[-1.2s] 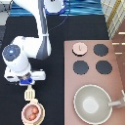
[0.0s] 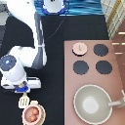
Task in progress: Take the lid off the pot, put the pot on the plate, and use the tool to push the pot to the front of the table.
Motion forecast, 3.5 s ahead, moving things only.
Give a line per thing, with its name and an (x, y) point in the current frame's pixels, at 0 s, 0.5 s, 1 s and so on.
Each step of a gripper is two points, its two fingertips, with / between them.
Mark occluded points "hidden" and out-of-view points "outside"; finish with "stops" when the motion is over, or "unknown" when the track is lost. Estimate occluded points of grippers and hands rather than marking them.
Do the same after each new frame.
cream slotted spatula: (25, 97) (28, 101) (32, 101) (36, 97) (36, 91) (40, 89) (45, 89) (47, 86)
pink pot with toy food: (32, 115) (36, 118) (39, 122) (41, 123) stops
cream plate: (35, 115) (38, 118) (41, 122) (43, 123) stops
gripper: (24, 89)/(27, 89) (26, 92)/(29, 92) (31, 93)/(34, 93) (34, 90)/(37, 90) (33, 84)/(37, 84) (38, 81)/(41, 81) (43, 80)/(46, 80) (45, 80)/(48, 80)

